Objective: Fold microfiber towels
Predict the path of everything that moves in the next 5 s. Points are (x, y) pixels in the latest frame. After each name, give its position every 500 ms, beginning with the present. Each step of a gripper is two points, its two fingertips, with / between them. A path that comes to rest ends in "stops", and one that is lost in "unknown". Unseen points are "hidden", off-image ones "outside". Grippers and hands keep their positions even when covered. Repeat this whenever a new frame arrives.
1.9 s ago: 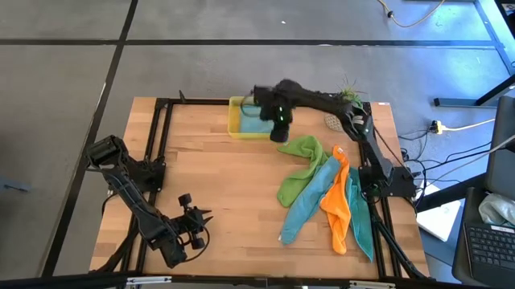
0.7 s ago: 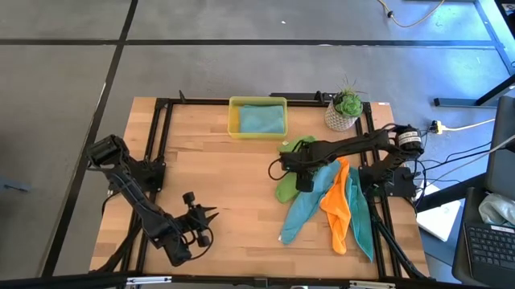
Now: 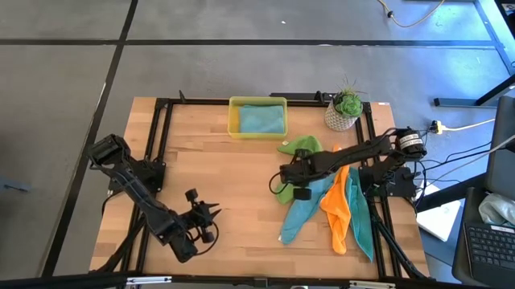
green microfiber towel: (301, 167) (300, 167) (296, 168) (289, 171) (282, 174) (276, 177) stops
robot's left gripper: (219, 205)/(221, 209) (222, 201)/(223, 205) (244, 194)/(245, 199) (248, 191)/(249, 199) (248, 208)/(246, 215) (250, 200)/(249, 207) (253, 205)/(250, 211) (258, 203)/(254, 209) (258, 201)/(254, 207) (259, 204)/(254, 210) (255, 208)/(254, 209)
robot's right gripper: (295, 179)/(295, 172) (293, 171)/(293, 168) (279, 173)/(279, 173) (262, 166)/(262, 165) (252, 182)/(251, 178) (272, 186)/(271, 173) (294, 195)/(294, 186) (294, 200)/(293, 191) (291, 206)/(290, 197) (286, 207)/(284, 198) (286, 206)/(284, 197)

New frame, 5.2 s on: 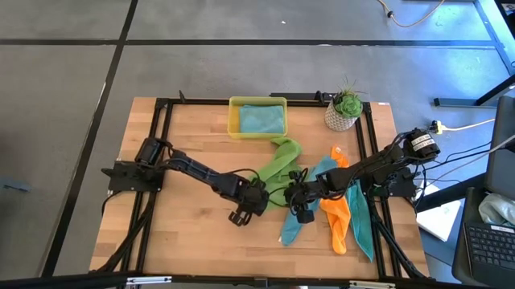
green microfiber towel: (274, 177) (270, 176) (266, 177) (266, 177) (266, 177) (266, 178) (269, 178) (255, 175) (248, 175) (244, 194) (238, 209)
robot's left gripper: (254, 207)/(254, 207) (242, 198)/(242, 198) (230, 196)/(230, 196) (233, 197)/(233, 197) (232, 199)/(232, 199) (229, 202)/(229, 202) (218, 192)/(218, 192) (201, 180)/(201, 180) (197, 190)/(197, 190) (193, 200)/(193, 200) (185, 203)/(185, 203)
robot's right gripper: (286, 205)/(284, 196) (281, 206)/(279, 197) (288, 204)/(286, 195) (285, 209)/(281, 201) (293, 203)/(288, 195) (297, 204)/(295, 199) (295, 201)/(295, 200) (284, 165)/(284, 164) (284, 158)/(284, 157) (284, 175)/(284, 174) (282, 180)/(282, 179)

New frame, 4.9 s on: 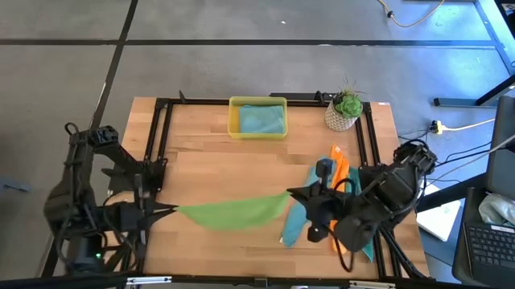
green microfiber towel: (236, 213) (246, 193) (240, 180) (242, 172) (236, 196) (234, 229) (235, 212) (236, 195) (236, 196) stops
robot's left gripper: (180, 207)/(180, 207) (202, 178)/(202, 178) (192, 164)/(192, 164) (196, 164)/(196, 164) (191, 209)/(191, 209) (181, 221)/(181, 221) (188, 184)/(188, 184) (189, 182)/(189, 182) (197, 207)/(197, 207) (206, 221)/(206, 221) (210, 226)/(210, 226)
robot's right gripper: (286, 189)/(286, 189) (276, 139)/(276, 139) (259, 134)/(259, 133) (262, 123)/(262, 123) (267, 186)/(267, 186) (263, 176)/(263, 176) (255, 146)/(255, 145) (256, 145)/(256, 145) (270, 177)/(270, 177) (277, 193)/(277, 193) (282, 197)/(281, 195)

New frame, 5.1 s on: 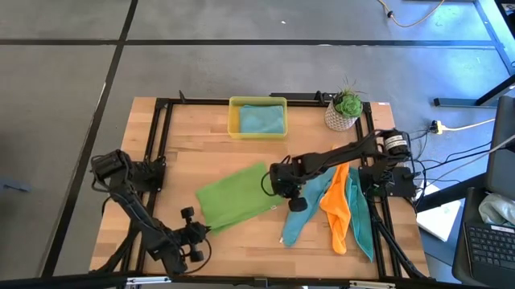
robot's left gripper: (211, 228)/(211, 228) (214, 233)/(214, 233) (212, 241)/(212, 241) (213, 233)/(213, 237) (208, 204)/(209, 212) (206, 202)/(207, 209) (210, 214)/(214, 220) (213, 210)/(215, 217) (206, 204)/(208, 211) (211, 221)/(213, 227) (225, 235)/(224, 243)
robot's right gripper: (284, 199)/(284, 197) (293, 199)/(292, 198) (287, 192)/(286, 192) (261, 198)/(261, 197) (258, 200)/(258, 199) (260, 189)/(260, 189) (256, 170)/(256, 169) (244, 212)/(244, 211) (239, 220)/(239, 219) (248, 227)/(248, 226) (263, 244)/(258, 237)

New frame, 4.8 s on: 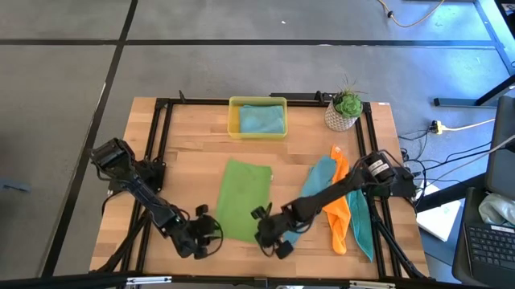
green microfiber towel: (242, 201) (242, 201) (242, 202) (242, 202) (242, 202) (242, 202) (240, 206) (238, 203) (239, 197) (239, 193) (240, 189)
robot's left gripper: (220, 230)/(220, 237) (215, 226)/(213, 233) (214, 226)/(210, 231) (214, 223)/(209, 228) (215, 229)/(210, 232) (222, 229)/(218, 232) (225, 239)/(224, 240) (225, 233)/(225, 233) (221, 200)/(221, 200) (220, 186)/(220, 186) (221, 182)/(221, 185)
robot's right gripper: (259, 241)/(257, 239) (263, 242)/(255, 232) (260, 242)/(255, 237) (259, 241)/(259, 241) (259, 241)/(259, 241) (258, 242)/(258, 241) (260, 239)/(260, 239) (263, 229)/(262, 229) (255, 192)/(255, 192) (255, 180)/(255, 180) (257, 176)/(257, 173)

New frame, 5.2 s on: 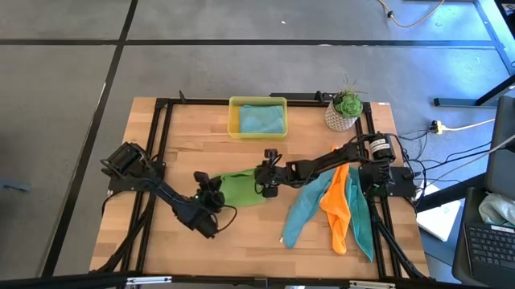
green microfiber towel: (240, 188) (240, 188) (241, 187) (242, 185) (242, 184) (242, 184) (242, 184) (242, 184) (241, 183) (241, 179) (245, 171)
robot's left gripper: (220, 176)/(222, 179) (213, 176)/(214, 179) (221, 181)/(223, 184) (221, 171)/(223, 174) (219, 167)/(220, 169) (213, 181)/(214, 184) (216, 198)/(217, 201) (213, 202)/(214, 205) stops
robot's right gripper: (257, 173)/(257, 168) (259, 172)/(259, 166) (260, 168)/(261, 163) (244, 195)/(243, 189) (251, 202)/(251, 196) (252, 201)/(251, 195) (249, 207)/(246, 196) (248, 207)/(245, 194) (246, 203)/(244, 192) (243, 199)/(242, 195) (246, 192)/(246, 192)

